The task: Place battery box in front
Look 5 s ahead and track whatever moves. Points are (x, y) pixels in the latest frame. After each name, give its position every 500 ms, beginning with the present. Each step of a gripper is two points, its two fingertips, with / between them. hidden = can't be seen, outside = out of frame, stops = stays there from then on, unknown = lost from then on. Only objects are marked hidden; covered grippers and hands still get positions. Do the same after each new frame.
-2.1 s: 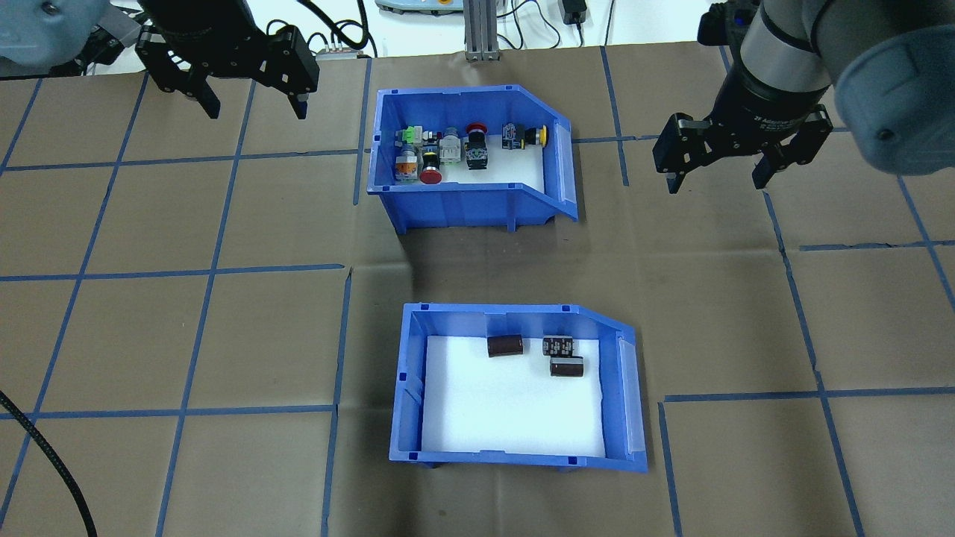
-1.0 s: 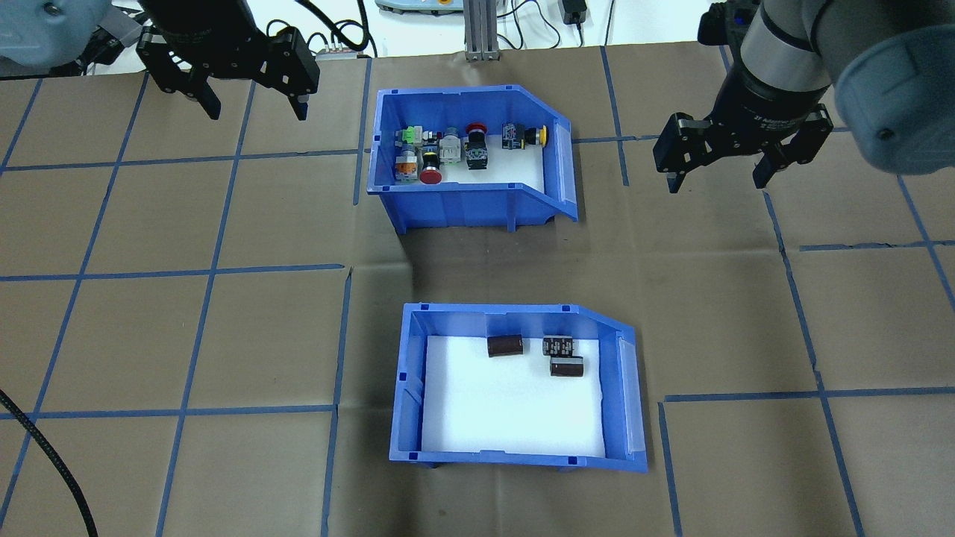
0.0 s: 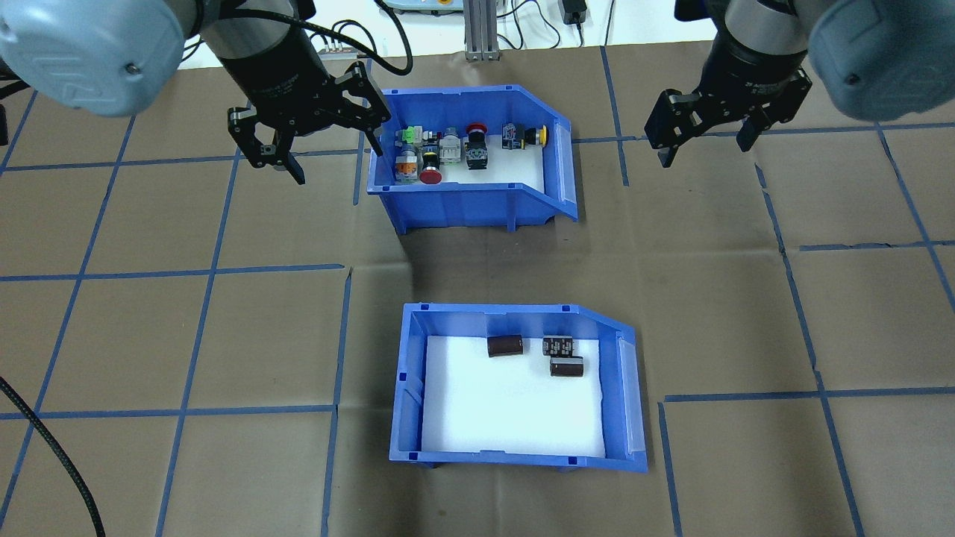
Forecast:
blue bin with colorful push buttons: (473, 158) (473, 158) (473, 158) (473, 158) (473, 158) (473, 158) (473, 158) (473, 158) (473, 157) (474, 141) (501, 113)
left gripper: (301, 182)/(379, 152) (319, 214)/(397, 175) (359, 291)/(423, 233) (415, 371)/(456, 299) (451, 436)/(464, 362) (455, 460)/(470, 384) (461, 474)/(471, 399) (469, 484)/(476, 412) (475, 480)/(479, 427) (481, 472)/(483, 447) (484, 471)/(485, 448)
right gripper: (666, 164)/(745, 149) (642, 136)/(694, 96) (606, 118)/(636, 69) (550, 113)/(565, 58) (463, 127)/(467, 69) (434, 176)/(432, 112) (438, 211)/(434, 145) (446, 231)/(441, 166) (449, 226)/(446, 172) (454, 185)/(453, 155) (486, 153)/(484, 124)

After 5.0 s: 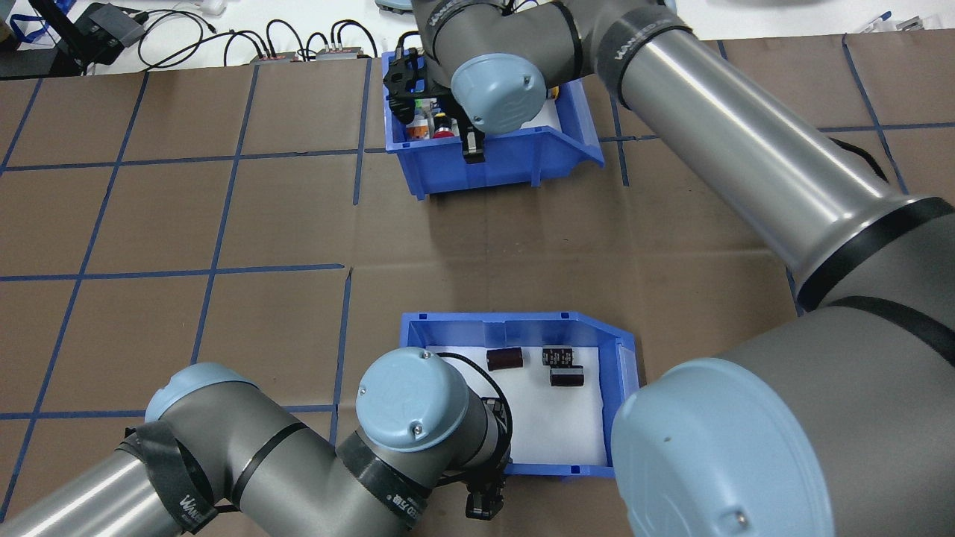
blue bin with colorful push buttons: (491, 121) (586, 62) (655, 42) (725, 72) (777, 133) (786, 170) (793, 192) (774, 220) (739, 267) (690, 290) (640, 313)
blue bin with black batteries: (516, 394) (467, 334) (411, 276) (408, 202) (441, 153) (476, 153) (502, 159) (495, 166) stops
left gripper: (488, 476)/(489, 453) (439, 415)/(439, 393) (387, 351)/(386, 330) (382, 266)/(379, 246) (416, 205)/(413, 186) (448, 202)/(447, 183) (475, 205)/(474, 184) (460, 212)/(467, 174) (430, 221)/(451, 165) (333, 219)/(399, 178) (278, 195)/(362, 184)
right gripper: (475, 161)/(473, 131) (583, 99)/(580, 69) (660, 69)/(657, 40) (745, 99)/(741, 73) (807, 166)/(802, 140) (813, 210)/(809, 185) (812, 242)/(809, 216) (793, 277)/(792, 252) (758, 332)/(757, 306) (702, 358)/(700, 332) (643, 388)/(641, 363)

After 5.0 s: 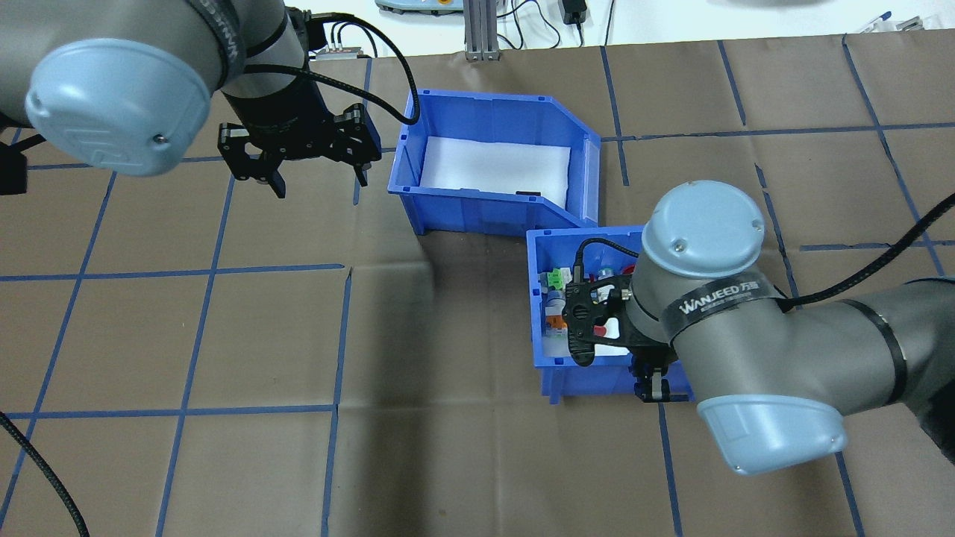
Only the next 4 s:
blue bin with colorful push buttons: (645, 312) (595, 321) (567, 323) (557, 330) (553, 337) stops
left gripper: (281, 195)/(364, 183) (254, 188)/(338, 189) (246, 189)/(330, 193) (240, 189)/(324, 194) (237, 188)/(323, 192) (237, 186)/(324, 191) stops
right gripper: (648, 386)/(646, 361) (595, 409)/(592, 381) (567, 412)/(564, 385) (550, 418)/(548, 391) (541, 427)/(540, 393) (536, 428)/(538, 377) (552, 387)/(559, 326) (597, 326)/(620, 269) (643, 273)/(697, 228)

